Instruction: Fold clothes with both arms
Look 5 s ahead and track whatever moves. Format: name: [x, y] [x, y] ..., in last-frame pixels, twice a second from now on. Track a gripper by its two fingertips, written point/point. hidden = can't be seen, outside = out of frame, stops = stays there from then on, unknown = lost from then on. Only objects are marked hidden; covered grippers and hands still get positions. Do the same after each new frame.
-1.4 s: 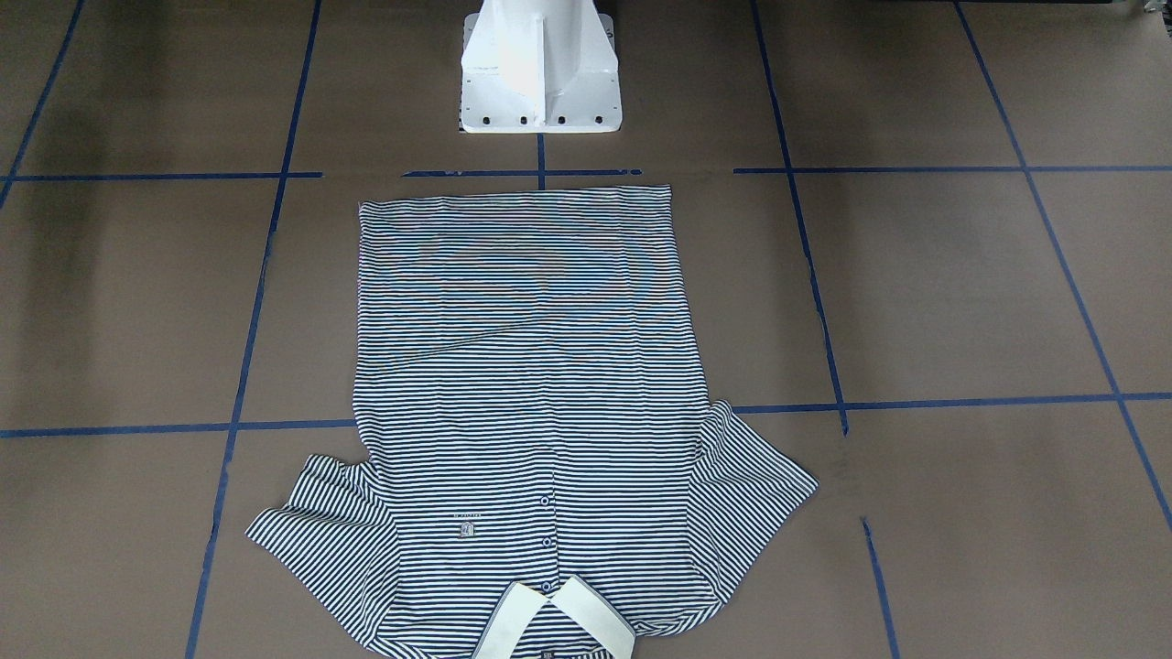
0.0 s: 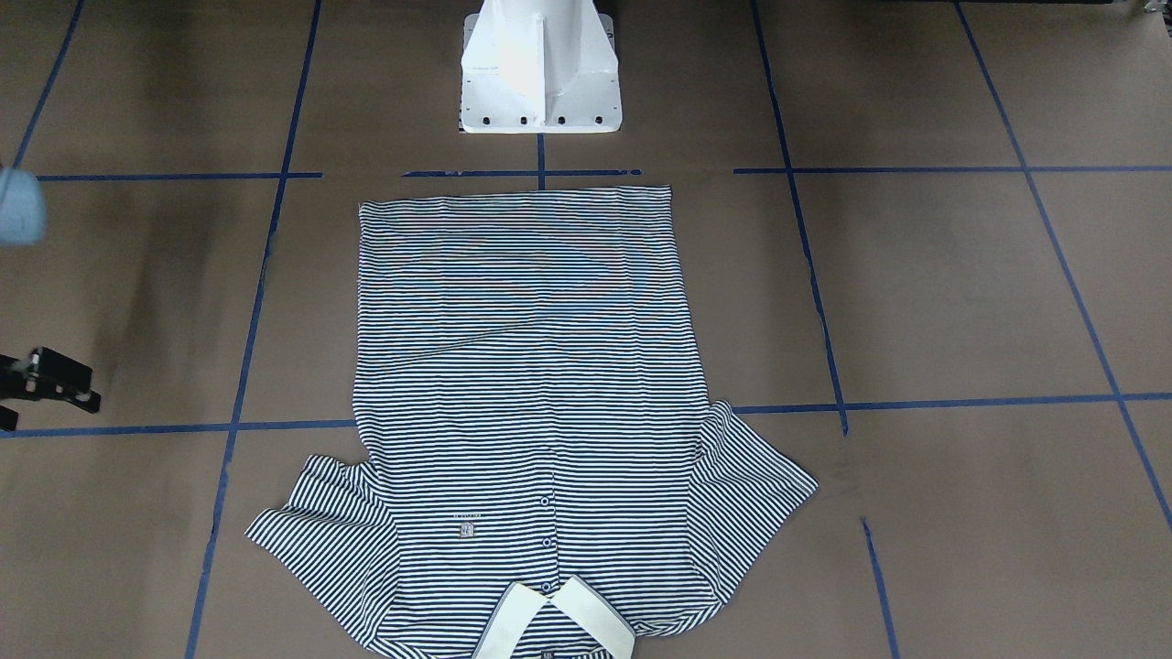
robot's left gripper: outside outside outside outside outside outside outside outside outside outside [1163, 352]/[1086, 326]
robot's right gripper: [95, 405]/[19, 422] [218, 519]/[150, 506] [258, 534]/[203, 508] [274, 540]/[226, 516] [275, 540]/[241, 523] [279, 532]/[279, 532] [388, 512]/[387, 512] [449, 531]/[448, 530] [430, 556]/[429, 556] [453, 575]/[413, 559] [429, 561]/[359, 535]

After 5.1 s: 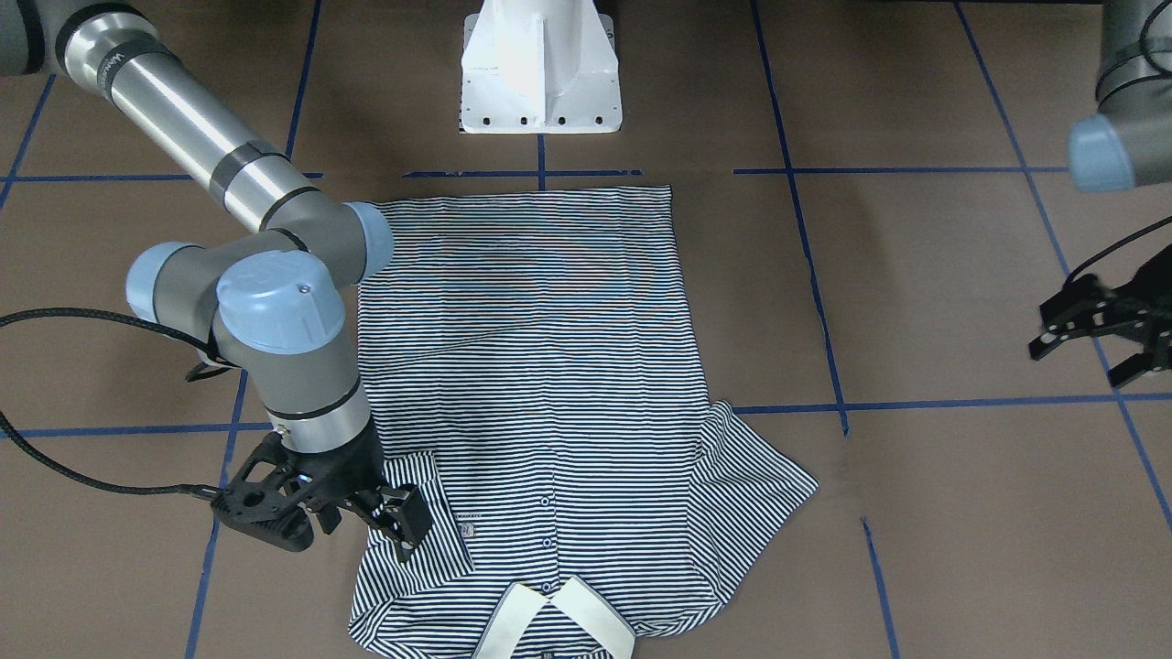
robot's left gripper: [1112, 380]/[1036, 354] [938, 430]/[870, 419] [865, 487]/[809, 488] [828, 487]/[787, 488] [822, 486]/[787, 487] [800, 490]/[795, 490] [728, 490]/[728, 490] [668, 495]/[668, 495] [663, 519]/[661, 520] [688, 495]/[663, 496] [683, 382]/[645, 376]
robot's right gripper: [408, 554]/[339, 528] [310, 479]/[247, 459] [263, 442]/[203, 425] [263, 438]/[200, 425] [266, 436]/[203, 423] [270, 432]/[207, 420] [269, 433]/[206, 421] [269, 434]/[206, 422] [269, 437]/[206, 424] [298, 433]/[237, 418] [378, 337]/[321, 319]

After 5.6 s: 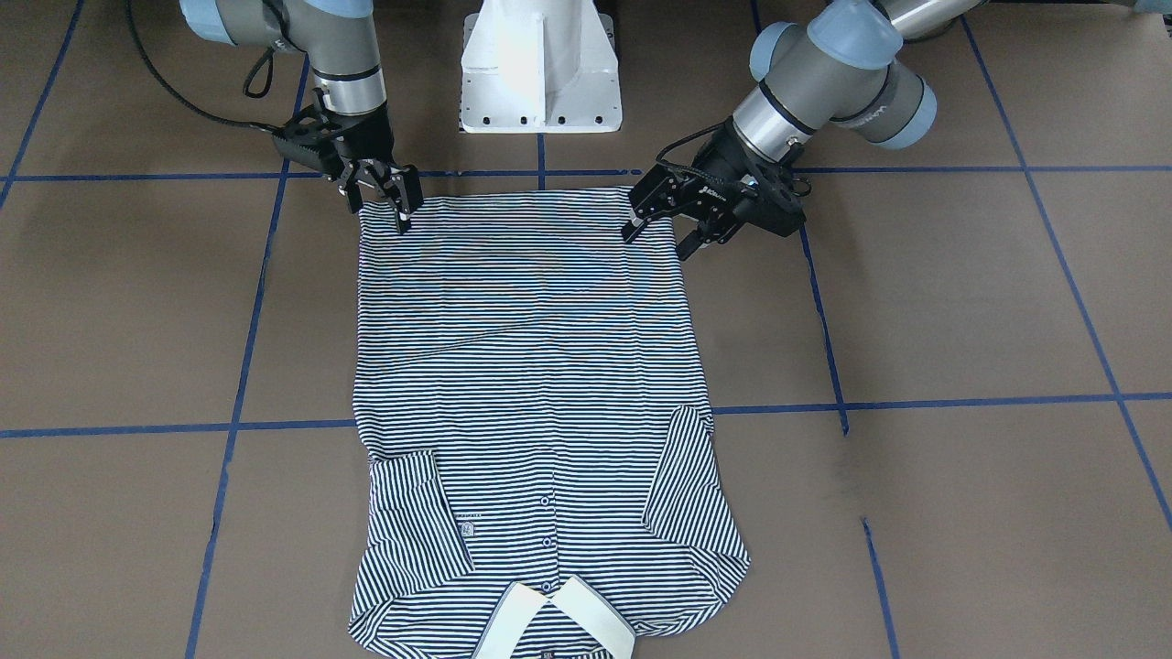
striped polo shirt: [538, 434] [538, 434] [538, 434] [538, 434] [538, 433] [537, 431] [537, 430] [537, 430] [537, 430] [534, 410] [530, 385]
robot's left gripper: [675, 259]/[625, 241] [672, 250]/[622, 234] [676, 252]/[626, 237] [683, 253]/[634, 239] [662, 213]/[619, 208] [661, 184]/[618, 186] [675, 190]/[633, 196] [680, 196]/[644, 202] [679, 195]/[652, 200] [662, 192]/[662, 192] [654, 139]/[654, 139]
robot's right gripper: [404, 232]/[359, 213] [390, 215]/[353, 195] [382, 212]/[352, 195] [371, 205]/[371, 205] [366, 194]/[366, 193] [365, 187]/[365, 186] [364, 186]/[364, 186] [365, 186]/[365, 186] [365, 186]/[365, 185] [365, 185]/[365, 185] [365, 143]/[365, 143]

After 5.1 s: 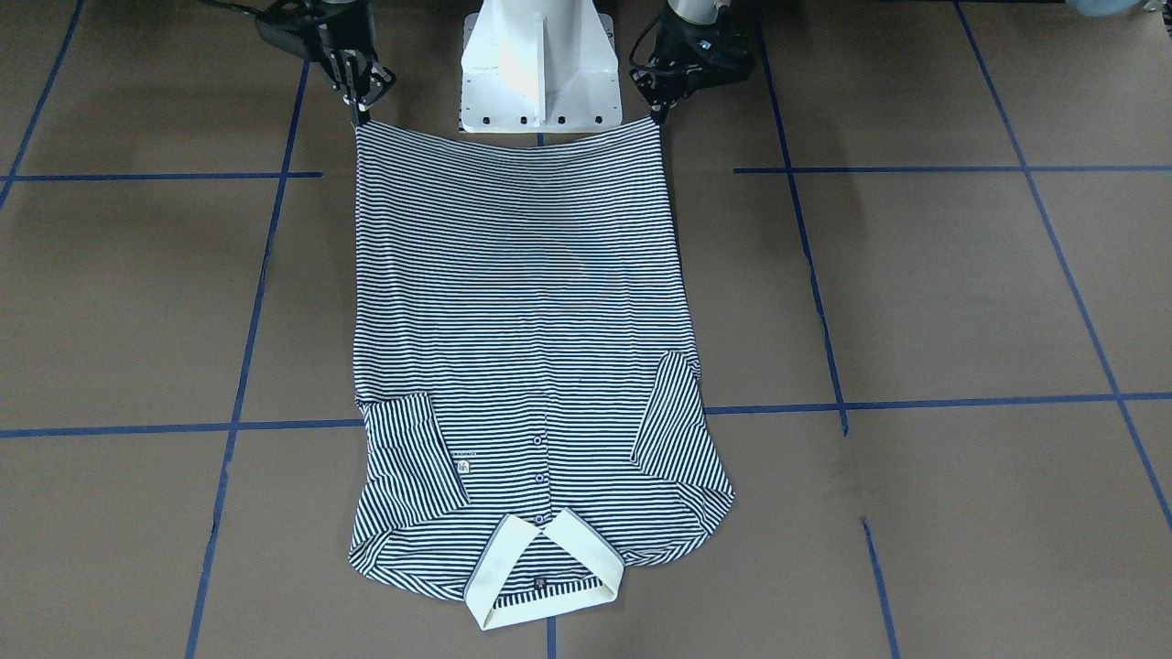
striped polo shirt: [529, 379] [532, 401] [535, 423] [537, 442] stops
robot's left gripper: [656, 125]/[655, 125] [648, 136]/[648, 136] [669, 274]/[668, 274] [717, 401]/[716, 402] [740, 451]/[740, 451] [745, 457]/[744, 458] [739, 458]/[738, 458] [744, 456]/[720, 462] [735, 456]/[708, 460] stops
robot's right gripper: [364, 125]/[363, 125] [359, 149]/[359, 149] [351, 296]/[351, 296] [341, 439]/[341, 439] [344, 513]/[344, 512] [345, 527]/[345, 527] [343, 530]/[343, 530] [369, 532]/[345, 517] [368, 482]/[341, 467] [360, 377]/[329, 360] [369, 353]/[336, 336]

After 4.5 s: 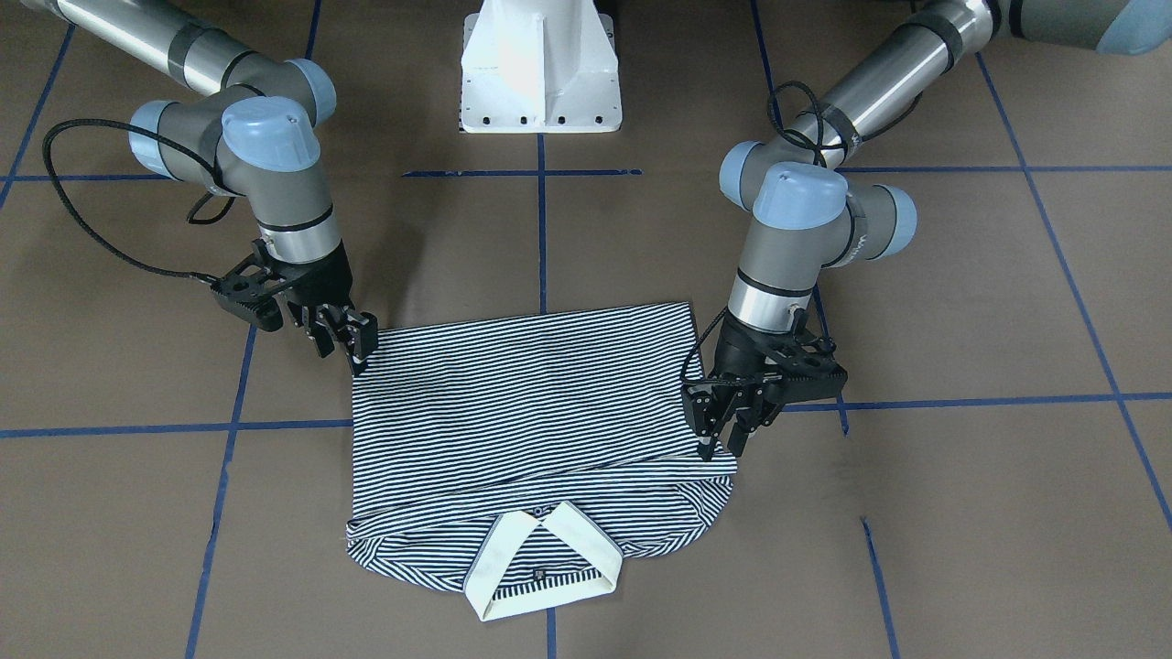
striped polo shirt: [538, 450] [538, 450] [538, 450] [513, 402] [484, 347] [454, 293] [445, 271] stops
robot's left gripper: [732, 455]/[703, 460] [730, 454]/[702, 458] [730, 454]/[701, 458] [730, 454]/[702, 458] [726, 452]/[698, 456] [703, 435]/[675, 436] [676, 354]/[650, 353] [642, 243]/[616, 244] [646, 236]/[617, 241] [647, 240]/[621, 245] [643, 246]/[629, 249]
robot's right gripper: [361, 374]/[330, 358] [369, 353]/[337, 335] [377, 346]/[347, 330] [362, 337]/[361, 337] [357, 273]/[357, 273] [379, 123]/[378, 123] [388, 90]/[364, 79] [385, 122]/[337, 97] [377, 155]/[330, 128] [378, 168]/[333, 140] [378, 169]/[332, 141]

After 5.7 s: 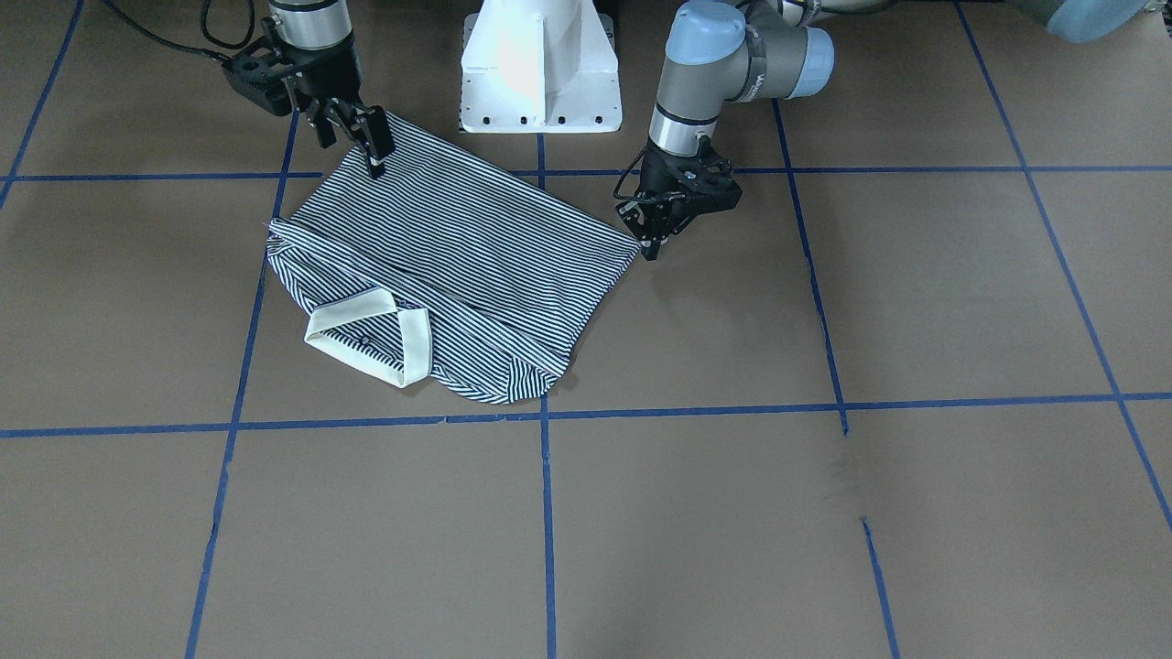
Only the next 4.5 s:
striped polo shirt: [443, 265] [443, 265] [443, 265] [443, 265] [458, 271] [479, 278] [506, 298] [544, 344] [569, 376] [573, 381]
robot's left gripper: [647, 259]/[647, 259] [645, 260]/[642, 261] [651, 256]/[627, 260] [642, 258]/[622, 262] [629, 258]/[629, 258] [657, 278]/[656, 278] [698, 347]/[698, 347] [705, 496]/[705, 496] [725, 523]/[702, 525] [766, 435]/[726, 434]
robot's right gripper: [378, 176]/[332, 147] [379, 174]/[334, 146] [384, 173]/[339, 145] [386, 173]/[340, 146] [385, 174]/[340, 146] [385, 175]/[339, 147] [384, 178]/[338, 150] [391, 180]/[345, 153] [434, 202]/[387, 176] [503, 230]/[446, 212]

